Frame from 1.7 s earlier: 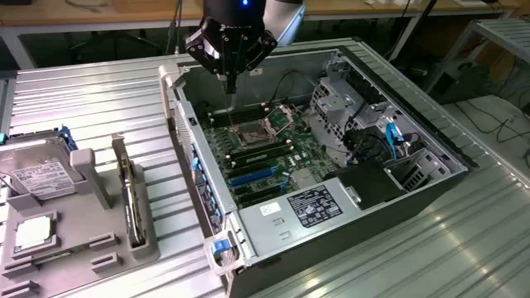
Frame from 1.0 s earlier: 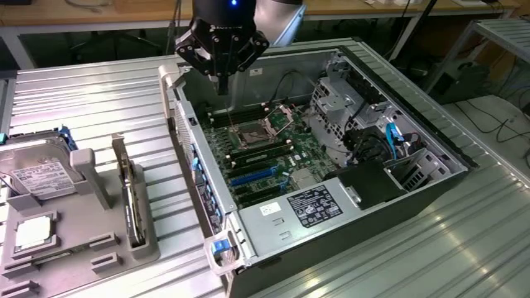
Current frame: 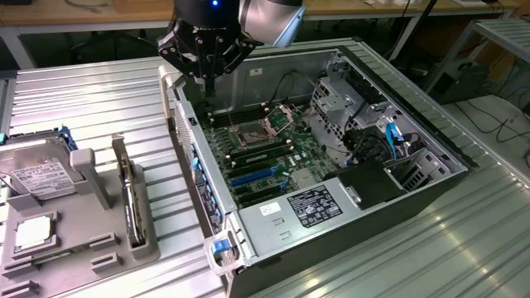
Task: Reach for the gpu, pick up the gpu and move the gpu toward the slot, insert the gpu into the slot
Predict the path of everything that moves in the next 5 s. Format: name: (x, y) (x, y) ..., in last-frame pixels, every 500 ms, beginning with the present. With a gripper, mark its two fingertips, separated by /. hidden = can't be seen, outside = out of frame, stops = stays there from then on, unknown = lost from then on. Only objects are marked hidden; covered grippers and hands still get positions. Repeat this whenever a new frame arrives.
gripper: (207, 94)/(207, 94) (200, 95)/(200, 95) (193, 96)/(192, 96) (186, 97)/(186, 97) (180, 98)/(180, 98) (170, 99)/(170, 100) (160, 101)/(160, 101) (150, 103)/(150, 103) (145, 104)/(144, 104) (139, 105)/(138, 105) (128, 106)/(128, 106)

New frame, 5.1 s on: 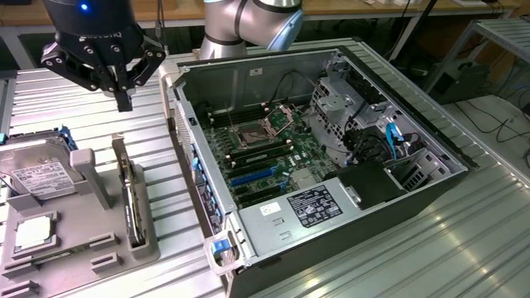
gripper: (127, 107)/(126, 107) (121, 108)/(120, 108) (114, 109)/(113, 109) (108, 110)/(107, 110) (103, 111)/(102, 111) (103, 111)/(102, 111) (103, 111)/(102, 111) (106, 111)/(99, 112) (113, 110)/(91, 113) (124, 106)/(78, 112) (126, 106)/(75, 113)

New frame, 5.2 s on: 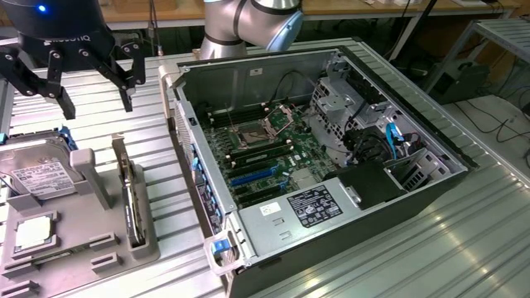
gripper: (127, 108)/(75, 115) (127, 110)/(75, 117) (127, 110)/(75, 119) (128, 113)/(76, 122) (128, 116)/(76, 126) (129, 120)/(76, 131) (130, 123)/(77, 134) (131, 125)/(77, 137) (131, 128)/(78, 140) (132, 130)/(78, 142) (132, 133)/(78, 146)

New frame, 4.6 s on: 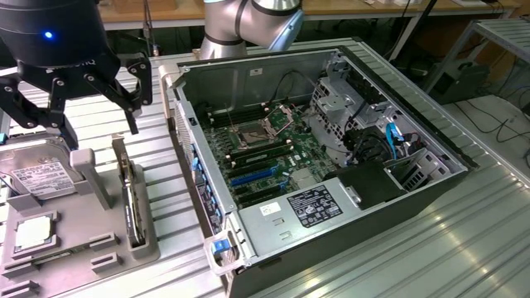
gripper: (132, 130)/(78, 143) (132, 133)/(78, 146) (133, 136)/(79, 150) (134, 139)/(79, 153) (134, 142)/(80, 156) (135, 144)/(80, 159) (136, 147)/(80, 162) (136, 148)/(80, 163) (136, 148)/(80, 163) (137, 151)/(83, 167) (137, 151)/(84, 166)

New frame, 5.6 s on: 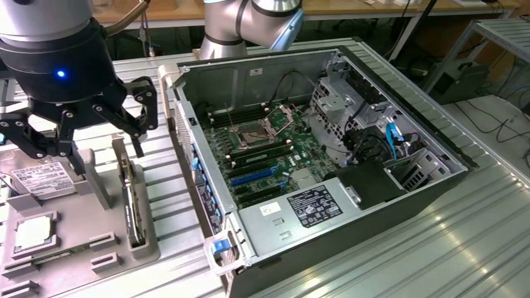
gripper: (137, 153)/(84, 168) (137, 155)/(85, 169) (138, 158)/(86, 171) (139, 160)/(87, 174) (139, 161)/(88, 175) (139, 163)/(88, 176) (139, 163)/(88, 177) (136, 164)/(85, 177) (136, 165)/(86, 178) (137, 167)/(87, 179) (138, 170)/(89, 182)

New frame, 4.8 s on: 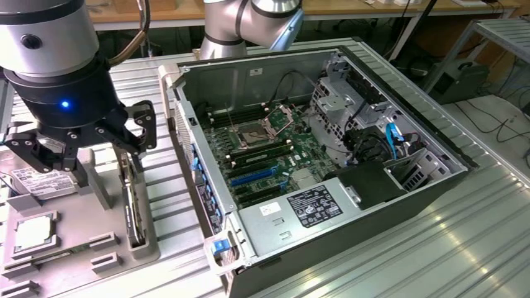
gripper: (138, 169)/(88, 181) (138, 171)/(89, 183) (139, 173)/(91, 186) (140, 175)/(92, 187) (140, 177)/(93, 189) (141, 179)/(94, 191) (142, 180)/(95, 193) (142, 182)/(96, 194) (143, 184)/(97, 196) (144, 186)/(99, 198) (144, 188)/(100, 200)

